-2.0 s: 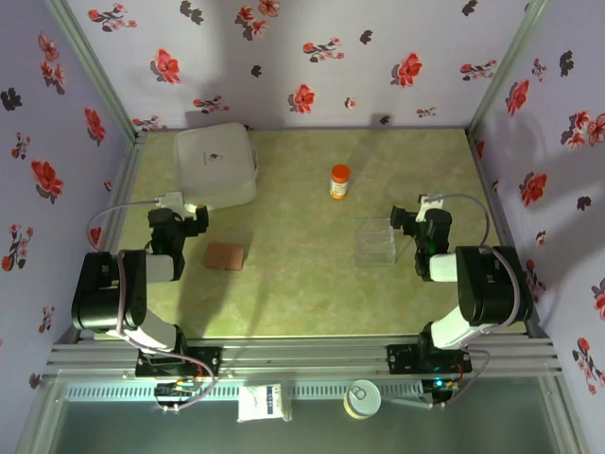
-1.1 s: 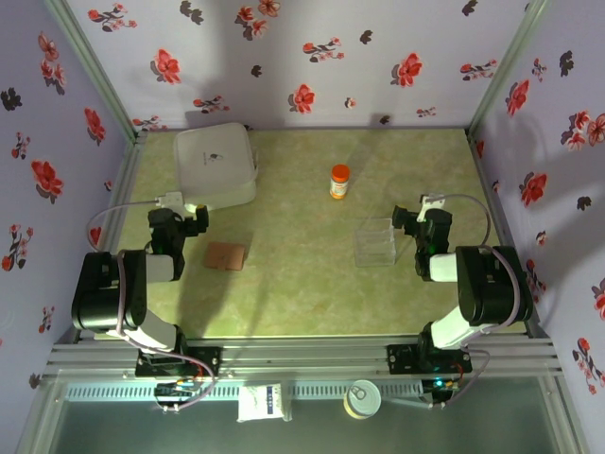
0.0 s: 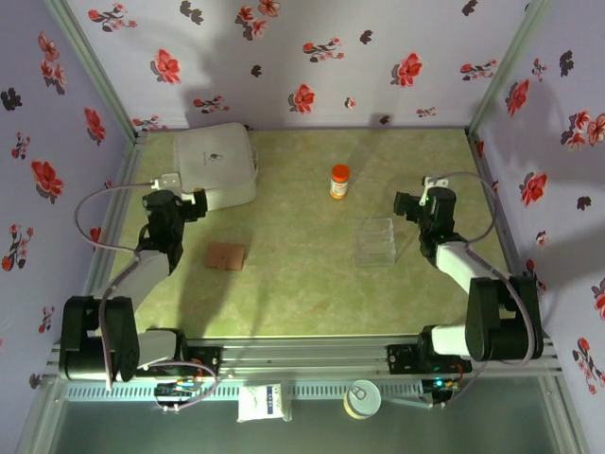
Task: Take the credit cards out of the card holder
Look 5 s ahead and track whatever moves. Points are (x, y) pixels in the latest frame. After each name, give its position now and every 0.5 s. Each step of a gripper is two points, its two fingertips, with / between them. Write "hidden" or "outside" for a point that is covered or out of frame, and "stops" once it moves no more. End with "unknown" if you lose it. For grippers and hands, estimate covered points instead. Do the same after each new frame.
clear acrylic card stand: (374, 242) (374, 242) (374, 242) (374, 242) (374, 242) (372, 237) (336, 219) (308, 202) (305, 197) stops
robot's left gripper: (161, 195)/(196, 191) (160, 193)/(195, 185) (171, 199)/(205, 192) (173, 200)/(207, 193) (173, 201)/(207, 192) (175, 203)/(208, 193) (183, 218)/(215, 207) (188, 223)/(218, 211) (188, 224)/(218, 212) (190, 227)/(220, 214) (192, 229)/(221, 216)
robot's right gripper: (404, 195)/(436, 199) (398, 207)/(414, 210) (391, 226)/(399, 228) (389, 223)/(394, 224) (389, 226)/(393, 226) (390, 226)/(390, 226) (353, 204)/(354, 204) (324, 187)/(325, 187) (321, 182)/(321, 182) stops

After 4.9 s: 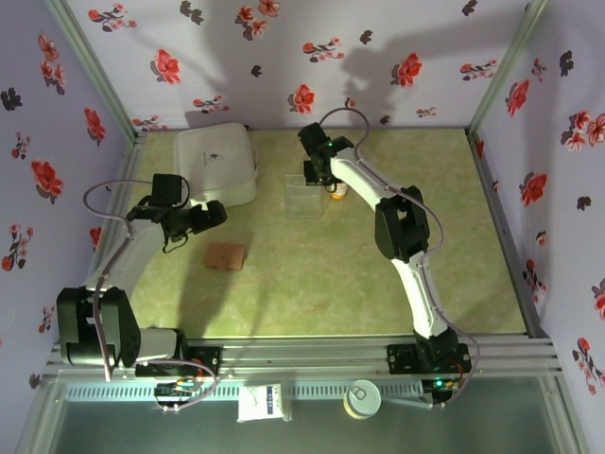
brown leather card holder: (225, 256) (225, 256) (225, 256) (230, 260) (240, 268) (243, 267) (262, 255) (278, 249) (289, 253) (299, 255) (299, 255)
robot's left gripper: (191, 228)/(221, 216) (201, 233)/(230, 222) (222, 235)/(249, 226) (218, 251)/(247, 242) (227, 273)/(259, 269) (229, 270)/(258, 269) (243, 260)/(269, 260) (275, 253)/(299, 252) (283, 258)/(311, 257) (282, 256)/(309, 253) (263, 248)/(285, 241)
robot's right gripper: (318, 181)/(321, 181) (314, 173)/(323, 173) (307, 174)/(318, 174) (313, 178)/(326, 178) (315, 180)/(329, 180) (318, 180)/(333, 180) (324, 185)/(339, 185) (351, 193)/(366, 194) (355, 197)/(370, 198) (350, 199)/(365, 201) (325, 220)/(338, 221)

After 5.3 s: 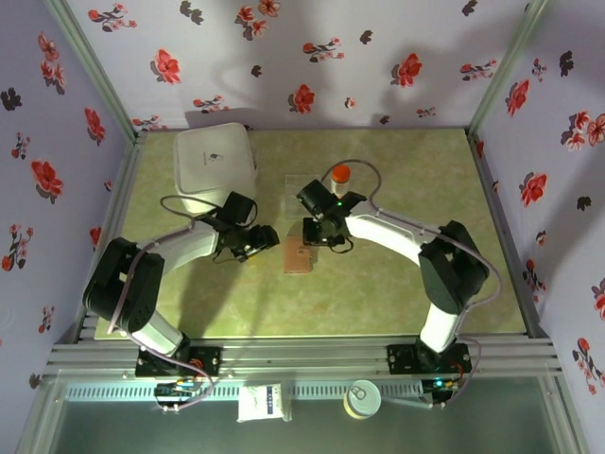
robot's left gripper: (258, 252)/(275, 243) (259, 250)/(272, 242) (260, 250)/(270, 244) (268, 246)/(276, 242) (272, 247)/(279, 243) (278, 246)/(285, 242) (278, 247)/(286, 243) (279, 246)/(287, 242) (273, 244)/(281, 239) stops
robot's right gripper: (310, 239)/(320, 240) (294, 249)/(302, 248) (297, 253)/(306, 253) (296, 253)/(304, 253) (296, 253)/(303, 253) (301, 252)/(301, 252) (306, 247)/(311, 247) (313, 247)/(320, 247) (300, 247)/(314, 247) (297, 249)/(315, 249) (307, 248)/(319, 248)

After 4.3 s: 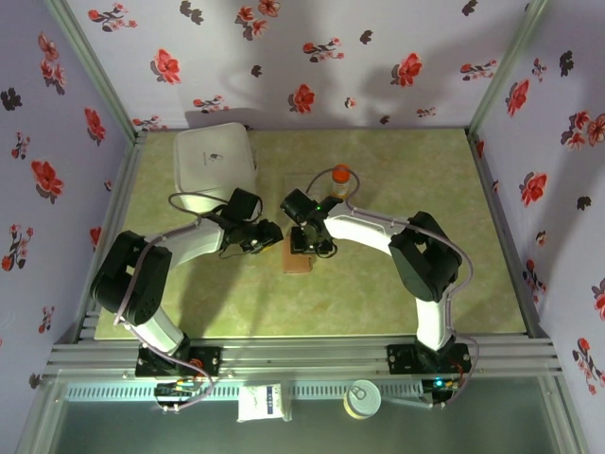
brown leather card holder: (297, 255) (297, 255) (297, 255) (299, 253) (301, 251) (304, 249) (307, 248) (297, 250) (303, 250) (305, 250) (301, 248)
blue credit card: hidden hidden hidden hidden hidden hidden (306, 251) (293, 250) (298, 249) (297, 248) (291, 246)
robot's right gripper: (299, 249)/(314, 249) (301, 250)/(317, 250) (313, 248)/(320, 248) (313, 253)/(317, 253) (314, 253)/(315, 253) (321, 244)/(322, 244) (319, 237)/(320, 237) (309, 235)/(310, 235) (336, 243)/(337, 244) (336, 249)/(336, 249) (330, 247)/(330, 247)

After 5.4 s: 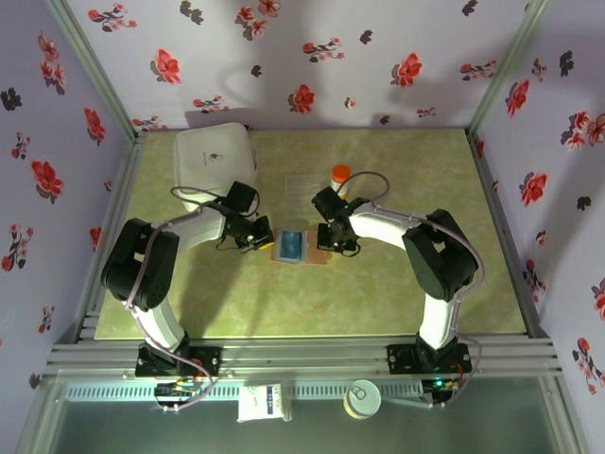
robot's left gripper: (272, 243)/(272, 243) (268, 243)/(268, 243) (275, 242)/(275, 242) (273, 250)/(273, 250) (273, 250)/(273, 250) (273, 250)/(273, 250) (273, 250)/(273, 250) (271, 251)/(271, 250) (274, 239)/(277, 237) (282, 242)/(284, 241) (282, 242)/(284, 242)
robot's right gripper: (329, 247)/(330, 247) (329, 247)/(330, 247) (329, 246)/(330, 246) (329, 245)/(330, 245) (331, 244)/(332, 244) (336, 244)/(342, 244) (342, 246)/(351, 246) (340, 242)/(352, 242) (318, 228)/(330, 229) (306, 236)/(321, 238) (313, 246)/(335, 247)

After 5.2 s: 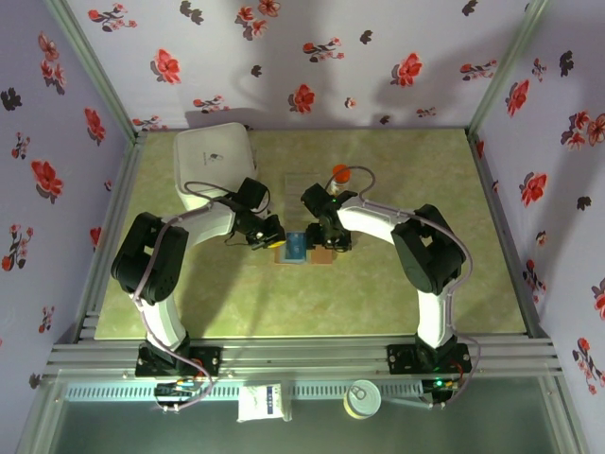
robot's right gripper: (315, 246)/(339, 247) (320, 247)/(347, 247) (319, 249)/(348, 248) (318, 247)/(345, 248) (313, 244)/(338, 244) (307, 234)/(326, 236) (299, 243)/(307, 245) (300, 244)/(306, 246) (302, 244)/(310, 247) (305, 243)/(313, 245) (307, 245)/(316, 247)

